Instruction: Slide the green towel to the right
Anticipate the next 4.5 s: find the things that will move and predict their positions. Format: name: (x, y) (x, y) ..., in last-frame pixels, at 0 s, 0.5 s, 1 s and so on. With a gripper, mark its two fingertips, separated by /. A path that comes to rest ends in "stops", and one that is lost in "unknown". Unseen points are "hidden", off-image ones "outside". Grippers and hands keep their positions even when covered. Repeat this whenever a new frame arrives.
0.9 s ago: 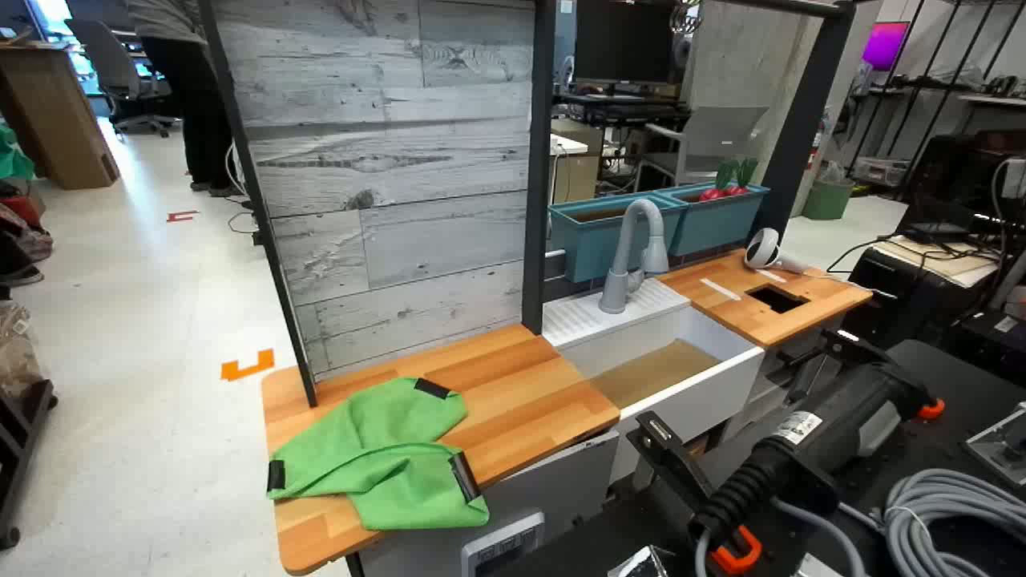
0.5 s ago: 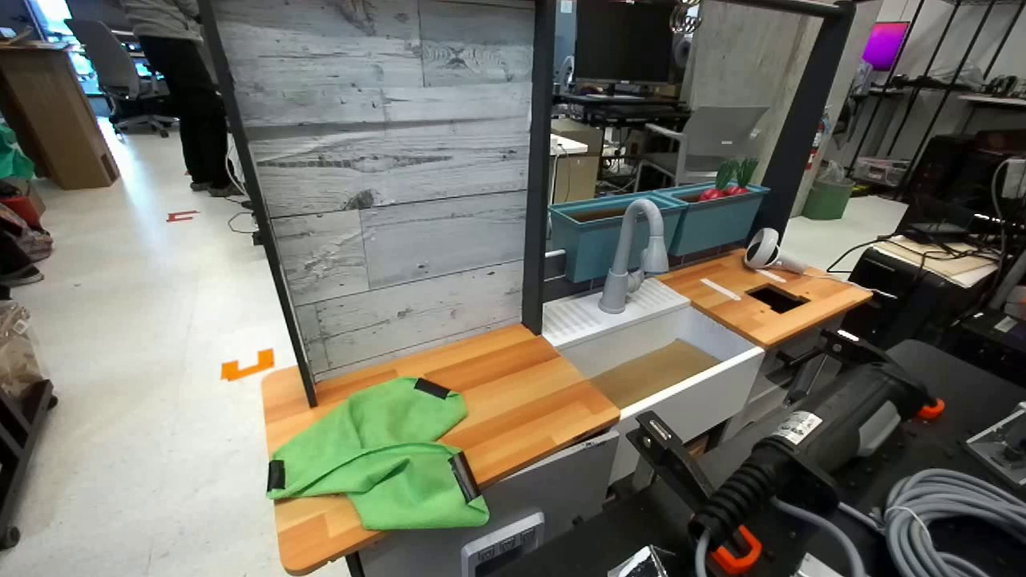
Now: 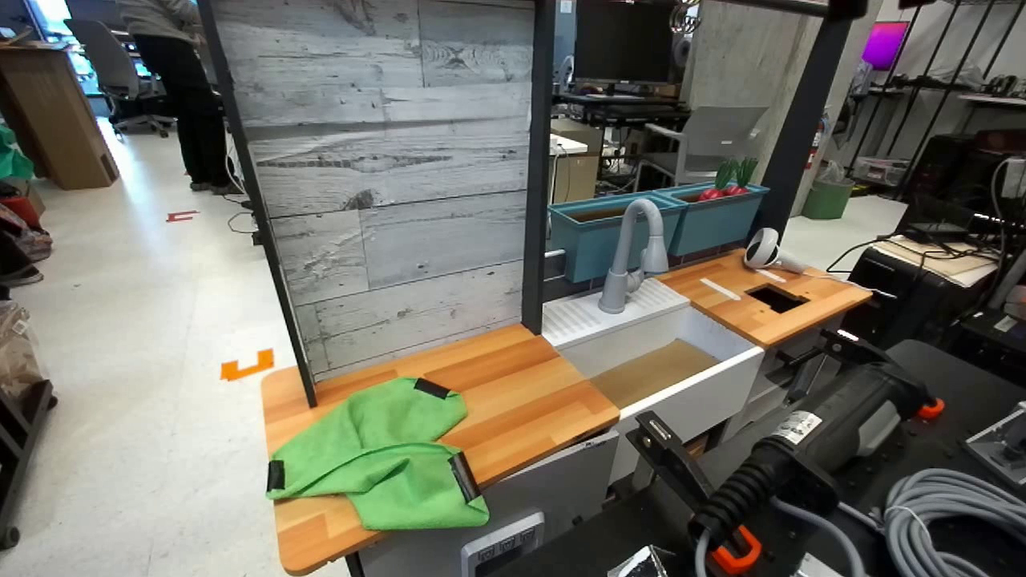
green towel: (382, 455) (382, 455) (382, 455) (382, 455) (382, 455) (382, 455) (382, 455) (396, 450) (440, 436) (483, 422)
gripper: (919, 4)/(853, 19) (714, 145)/(644, 174) (548, 279)/(474, 325) (538, 283)/(465, 327) (487, 330)/(407, 367) (415, 416)/(328, 460) (395, 429)/(314, 468) (409, 422)/(337, 457) (431, 406)/(364, 434) (492, 386)/(433, 407)

